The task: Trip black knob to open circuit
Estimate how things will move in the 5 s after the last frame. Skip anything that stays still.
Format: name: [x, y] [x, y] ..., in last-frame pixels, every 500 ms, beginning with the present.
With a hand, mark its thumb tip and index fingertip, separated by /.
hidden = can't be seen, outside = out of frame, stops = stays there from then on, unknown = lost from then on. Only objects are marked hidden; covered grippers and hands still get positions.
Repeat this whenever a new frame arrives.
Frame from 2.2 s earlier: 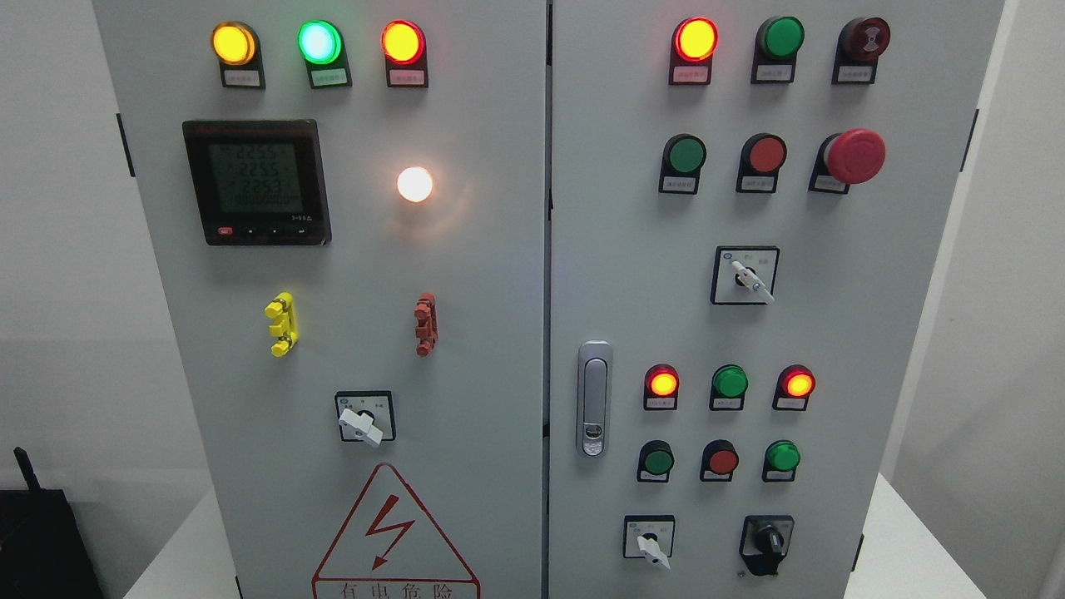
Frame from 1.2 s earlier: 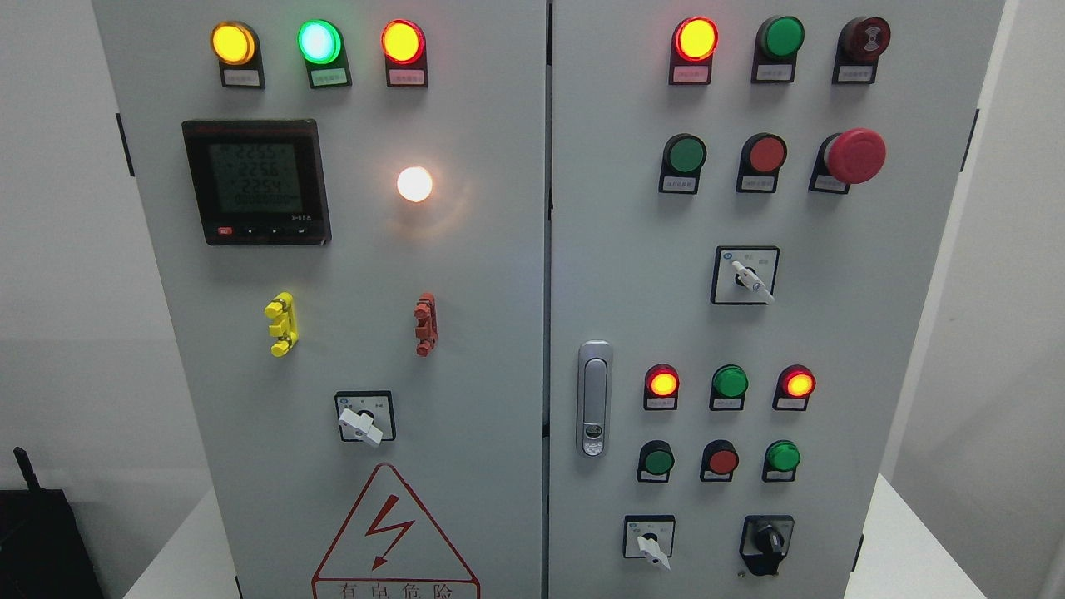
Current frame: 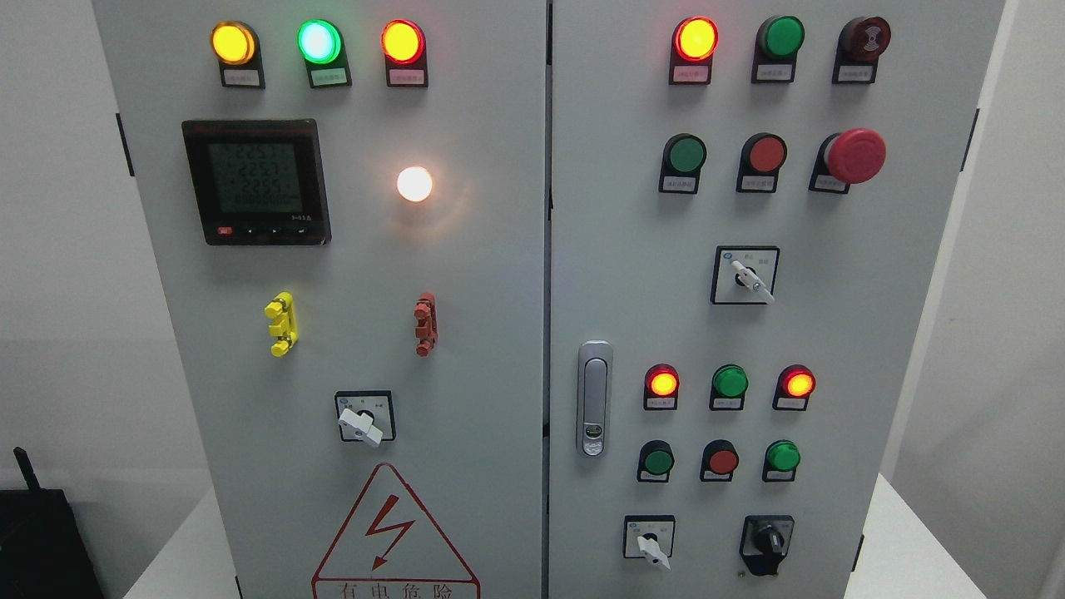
robot hand: outside outside outside [789, 597]/[797, 592] [786, 597]/[794, 579] [782, 597]/[788, 569] [778, 597]/[785, 567] stops

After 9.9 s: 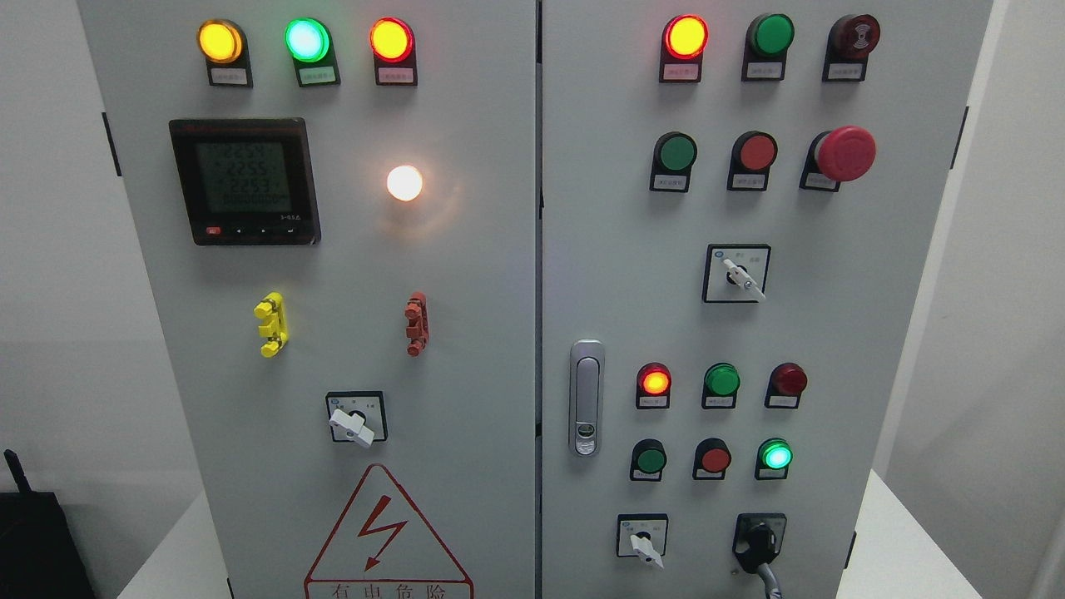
robot hand: [756, 597]/[762, 566] [758, 597]/[765, 566] [761, 597]/[767, 566] [765, 597]/[772, 565] [770, 597]/[777, 565] [775, 597]/[781, 564] [781, 597]/[787, 565] [790, 597]/[797, 569] [795, 597]/[802, 576] outside outside

